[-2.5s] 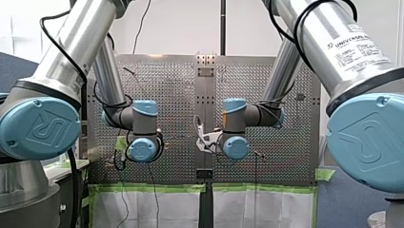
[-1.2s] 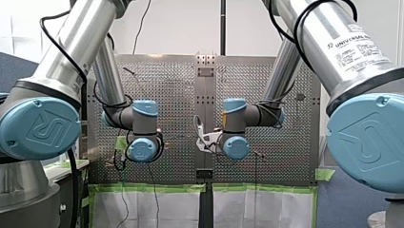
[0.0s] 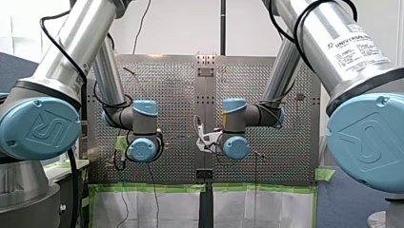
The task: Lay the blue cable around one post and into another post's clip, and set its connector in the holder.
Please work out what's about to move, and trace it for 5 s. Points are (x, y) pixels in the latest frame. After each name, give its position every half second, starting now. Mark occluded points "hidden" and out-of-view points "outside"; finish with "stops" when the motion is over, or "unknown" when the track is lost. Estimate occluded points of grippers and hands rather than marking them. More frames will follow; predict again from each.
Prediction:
thin blue cable: (165, 157) (165, 157) (165, 158) (165, 158) (166, 158) (166, 155) (164, 147) (161, 137) (158, 129) (153, 124) (148, 120)
robot's left gripper: (159, 139) (159, 139) (158, 141) (158, 141) (158, 141) (160, 133) (150, 120) (144, 102) (136, 92) (133, 86) (126, 78)
robot's right gripper: (219, 135) (219, 135) (218, 135) (221, 136) (223, 143) (220, 134) (219, 107) (216, 86) (213, 82) (209, 77) (203, 71)

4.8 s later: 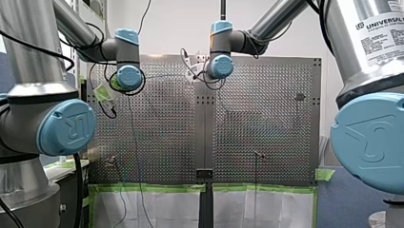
thin blue cable: (150, 121) (145, 118) (142, 117) (139, 115) (135, 113) (134, 113) (135, 117) (137, 120) (142, 122) (149, 122) (157, 121)
robot's left gripper: (129, 83) (123, 78) (119, 69) (116, 64) (109, 53) (112, 54) (111, 67) (113, 76) (114, 82) stops
robot's right gripper: (206, 74) (201, 67) (196, 61) (190, 59) (187, 59) (188, 54) (192, 55) (197, 72) (213, 95) (233, 103) (254, 112)

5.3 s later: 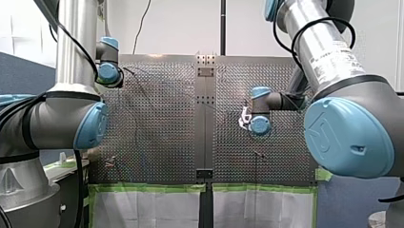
thin blue cable: (162, 120) (172, 120) (179, 128) (185, 130) (182, 132) (175, 137) stops
robot's left gripper: (118, 83) (119, 82) (121, 82) (121, 82) (121, 82) (121, 82) (121, 82) (121, 82) (119, 83) (124, 88) (125, 89)
robot's right gripper: (263, 123) (279, 149) (292, 165) (305, 165) (294, 155) (275, 162) (284, 163) stops

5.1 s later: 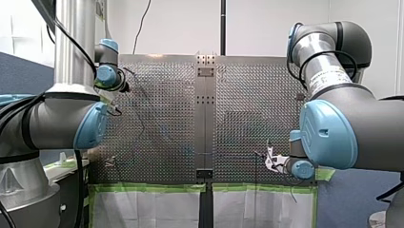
robot's left gripper: (125, 88) (125, 88) (123, 86) (121, 83) (116, 81) (115, 81) (113, 80) (108, 77) (114, 81) (116, 85) (109, 75)

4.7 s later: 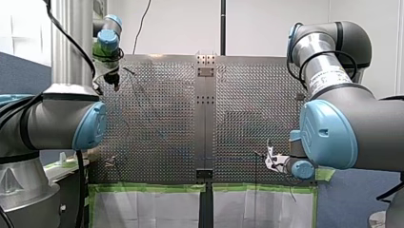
robot's left gripper: (113, 84) (107, 67) (112, 37) (124, 46) (124, 47) (126, 47) (127, 47) stops

